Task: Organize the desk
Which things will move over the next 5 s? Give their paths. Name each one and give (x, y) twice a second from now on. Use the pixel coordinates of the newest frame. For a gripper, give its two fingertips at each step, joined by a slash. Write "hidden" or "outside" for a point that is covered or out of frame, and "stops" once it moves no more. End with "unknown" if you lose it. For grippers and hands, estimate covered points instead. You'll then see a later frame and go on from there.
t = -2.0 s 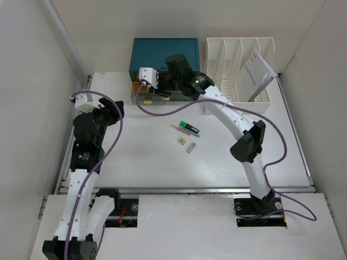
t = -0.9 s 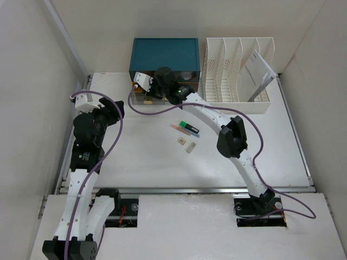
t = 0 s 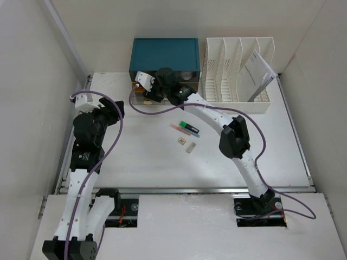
robot's left gripper: (111, 105)/(121, 101) (127, 105)/(129, 104) (138, 108)/(138, 107) (139, 98)/(140, 98) (140, 94)/(140, 94) (141, 91)/(141, 91) (140, 98)/(143, 92) (155, 107)/(156, 103) (162, 102)/(163, 98) (165, 100)/(166, 95) (164, 105)/(165, 100)
robot's right gripper: (151, 94)/(155, 83) (170, 78)/(170, 78) (181, 107)/(181, 107) (187, 101)/(187, 101) (190, 100)/(190, 100) (190, 102)/(190, 102) (191, 103)/(192, 101) (195, 102)/(197, 99) (197, 101)/(199, 98) stops

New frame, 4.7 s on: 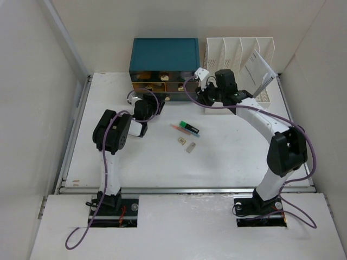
wide teal drawer: (165, 95) (165, 95) (165, 95) (165, 95) (165, 95) (165, 95) (165, 95) (166, 101) stops
robot's left gripper: (164, 101)/(165, 96) (163, 105)/(164, 100) (164, 104)/(165, 98) (164, 103)/(165, 97) (165, 102)/(166, 96) (165, 100)/(165, 96) (165, 99)/(165, 96) (165, 109)/(165, 105) (164, 115)/(165, 105) (164, 124)/(165, 112) (146, 94)/(154, 86)
robot's right gripper: (197, 100)/(199, 98) (197, 100)/(199, 97) (197, 100)/(200, 97) (197, 100)/(199, 97) (197, 101)/(199, 98) (197, 101)/(199, 98) (197, 101)/(199, 98) (197, 102)/(199, 100) (195, 117)/(198, 111) (194, 124)/(197, 117) (187, 125)/(191, 117)

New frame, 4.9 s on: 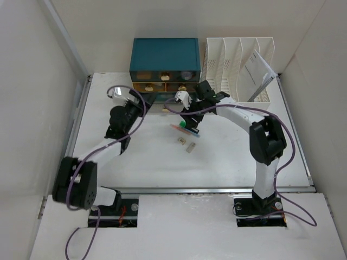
black highlighter with green cap: (189, 127) (189, 127) (189, 127) (189, 127) (189, 127) (183, 101) (181, 97) (178, 97) hidden hidden hidden
robot's left gripper: (151, 101)/(157, 92) (121, 100)/(134, 92) (119, 106)/(134, 100) (118, 106)/(132, 100) stops
robot's right gripper: (187, 126)/(191, 117) (185, 131)/(189, 123) (183, 131)/(187, 123) (183, 130)/(186, 125) (184, 128)/(185, 125) (177, 100)/(179, 97) (177, 98)/(178, 95) (178, 96)/(179, 93) (177, 99)/(180, 93) (181, 107)/(184, 100) (185, 125)/(188, 119)

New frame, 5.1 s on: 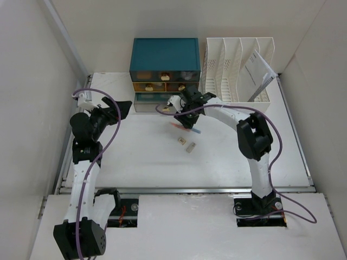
blue pen: (190, 128) (190, 128) (190, 128) (190, 128) (190, 128) (190, 128) (190, 129) (190, 129) (190, 123) (187, 102) (186, 92)
orange pen: (179, 127) (179, 127) (181, 127) (181, 127) (180, 127) (179, 127) (179, 127) (179, 129) (176, 132) stops
robot's right gripper: (186, 127)/(189, 121) (185, 128)/(188, 122) (184, 130)/(187, 124) (184, 130)/(186, 126) (184, 130)/(186, 127) (184, 127)/(185, 125) (185, 127)/(186, 124) (185, 128)/(186, 126) (185, 128)/(185, 127) (180, 104)/(181, 103) (179, 90)/(179, 89)

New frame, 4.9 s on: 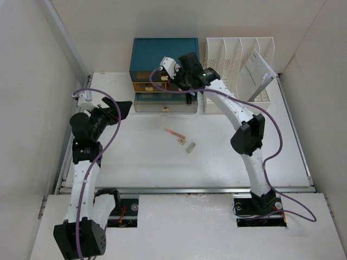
blue pen: (185, 90) (186, 96) (184, 99) hidden hidden hidden hidden hidden (183, 105) stops
orange pen: (175, 134) (175, 134) (175, 134) (175, 134) (175, 134) (175, 134) (175, 134) (176, 134) hidden hidden (177, 107)
robot's right gripper: (178, 86)/(179, 85) (179, 94)/(180, 93) (179, 95)/(180, 92) (178, 115)/(180, 110) (173, 133)/(175, 129) (173, 137)/(174, 133) (173, 136)/(175, 131) (174, 135)/(174, 134) (171, 119)/(172, 118) (172, 93)/(172, 91) (177, 98)/(180, 93)

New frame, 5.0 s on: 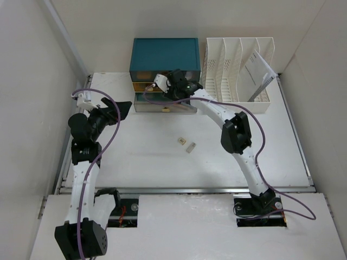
wide teal drawer: (166, 102) (166, 102) (166, 102) (166, 102) (166, 102) (166, 101) (166, 99) (166, 98) stops
blue pen: (183, 105) (183, 105) (183, 105) (183, 105) (183, 105) (183, 103) (183, 100) (183, 98) (183, 96) hidden hidden
orange pen: (177, 107) (177, 108) (177, 108) (177, 108) (177, 108) (177, 106) (177, 103) (177, 100) (177, 99) stops
robot's left gripper: (117, 106)/(130, 102) (130, 110)/(133, 108) (139, 114)/(140, 113) (152, 103)/(152, 103) (157, 104)/(157, 104) (157, 107)/(157, 107) (156, 105)/(156, 105) (156, 102)/(156, 101) stops
robot's right gripper: (177, 98)/(180, 93) (180, 94)/(184, 88) (185, 93)/(186, 92) (200, 86)/(201, 85) (204, 83)/(204, 82) (205, 83)/(206, 82) (207, 84)/(207, 83) stops

